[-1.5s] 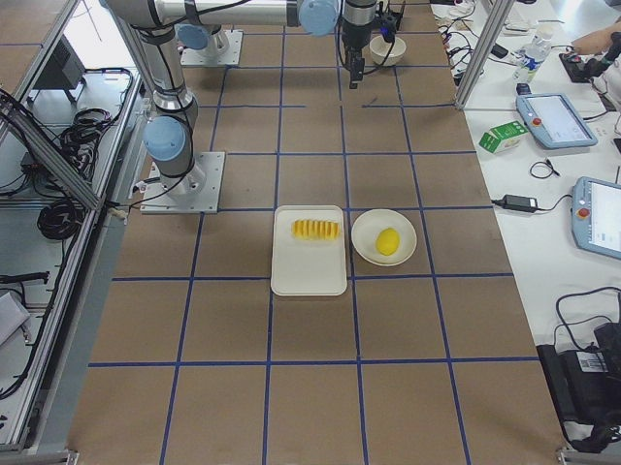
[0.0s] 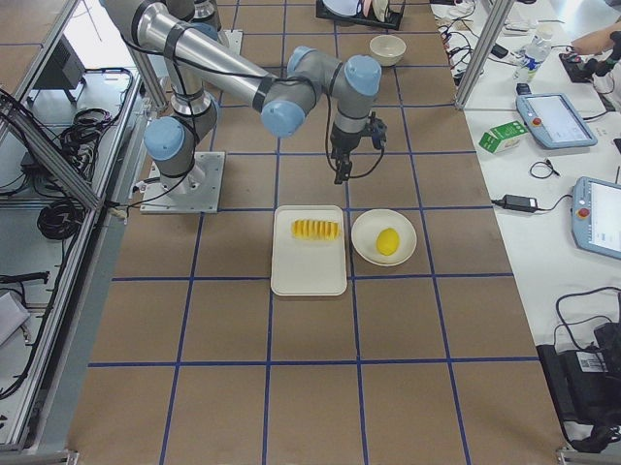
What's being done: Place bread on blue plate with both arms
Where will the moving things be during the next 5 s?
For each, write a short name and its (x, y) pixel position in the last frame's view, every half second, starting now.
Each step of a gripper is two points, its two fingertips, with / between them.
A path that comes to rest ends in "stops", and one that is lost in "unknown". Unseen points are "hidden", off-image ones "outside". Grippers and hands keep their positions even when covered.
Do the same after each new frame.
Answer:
yellow ridged bread: (316, 230) (316, 230) (316, 230) (316, 230) (319, 230) (322, 223) (326, 211) (336, 168) (346, 126) (351, 107) (352, 102)
right gripper: (339, 184)/(341, 176) (331, 204)/(334, 194) (324, 224)/(327, 211) (317, 243)/(320, 228) (322, 241)/(323, 229) (325, 235)/(326, 224) (328, 225)/(328, 214) (338, 184)/(338, 172) (347, 142)/(348, 131) (352, 122)/(353, 112) (353, 117)/(353, 107)

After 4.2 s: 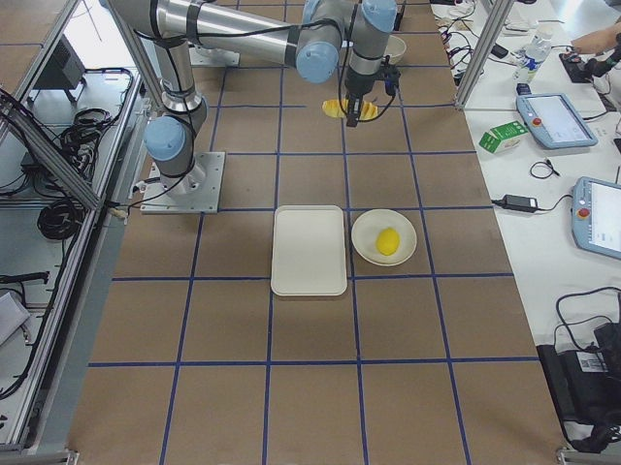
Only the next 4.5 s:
yellow ridged bread: (350, 109) (351, 105) (352, 100) (353, 96) (348, 97) (344, 99) (339, 103) stops
right gripper: (351, 126)/(352, 115) (352, 120)/(353, 110) (353, 115)/(354, 106) (354, 110)/(354, 101) (348, 111)/(349, 102) (343, 112)/(344, 104) (339, 112)/(340, 104) (338, 112)/(339, 103) (346, 108)/(347, 100) (351, 106)/(352, 98)

